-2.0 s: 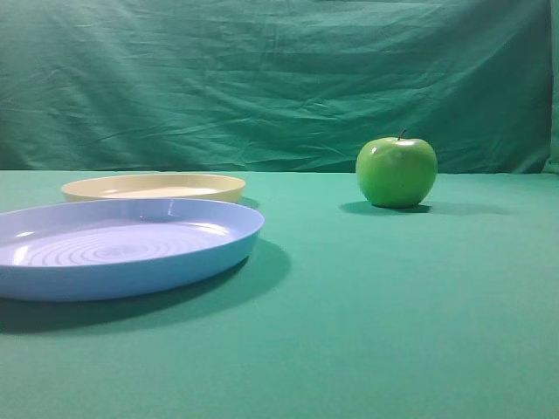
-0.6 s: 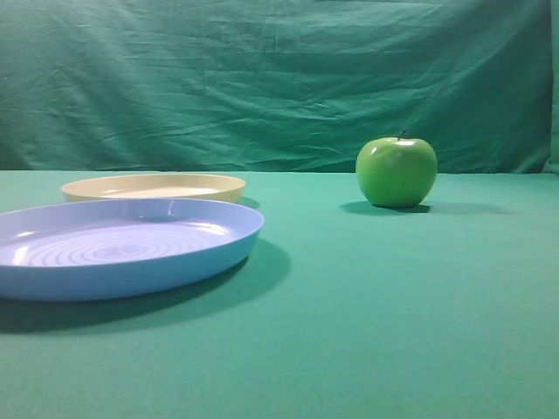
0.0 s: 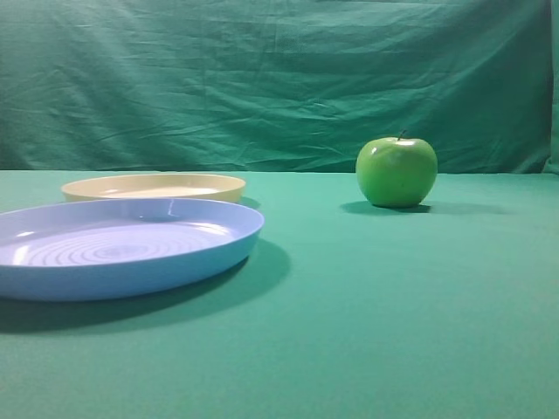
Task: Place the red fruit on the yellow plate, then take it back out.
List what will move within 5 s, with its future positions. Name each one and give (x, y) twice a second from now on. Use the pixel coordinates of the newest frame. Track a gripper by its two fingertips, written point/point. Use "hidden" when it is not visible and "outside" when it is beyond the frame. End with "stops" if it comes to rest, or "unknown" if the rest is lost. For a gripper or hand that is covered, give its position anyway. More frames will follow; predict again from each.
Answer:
red fruit: hidden hidden hidden hidden hidden hidden (533, 113) (426, 130) (299, 150) (176, 170) (165, 174)
black robot gripper: outside outside outside outside outside outside (512, 134)/(542, 120) (406, 148)/(437, 134) (280, 165)/(313, 151) (158, 181)/(194, 167) outside

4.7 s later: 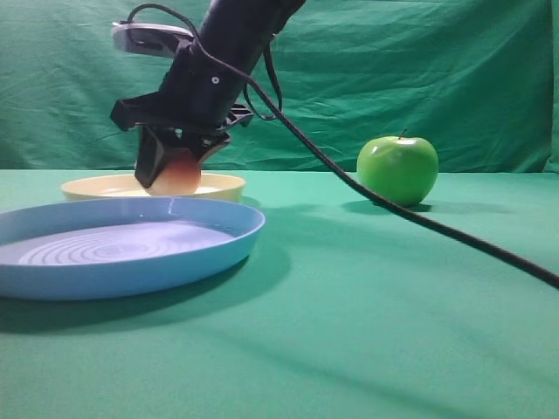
red fruit: (169, 174) (162, 175) (155, 176) stops

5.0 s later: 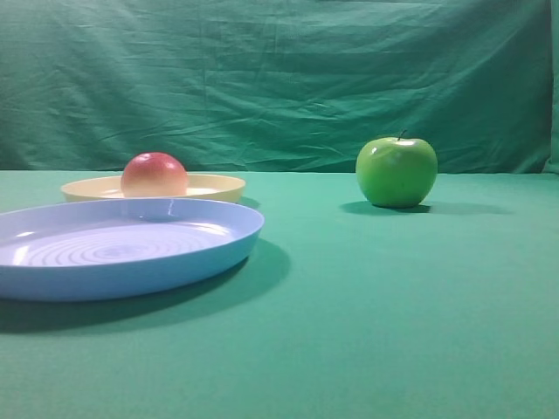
red fruit: (155, 176) (155, 176) (155, 176) (155, 176) (155, 176) (155, 176) (155, 176) (155, 176) (155, 176) (160, 156) (167, 130)
black robot gripper: outside outside outside outside outside outside (324, 17)/(335, 21) (217, 69)/(227, 72) (137, 115)/(197, 117) (134, 123)/(199, 120) (149, 124)/(198, 115)

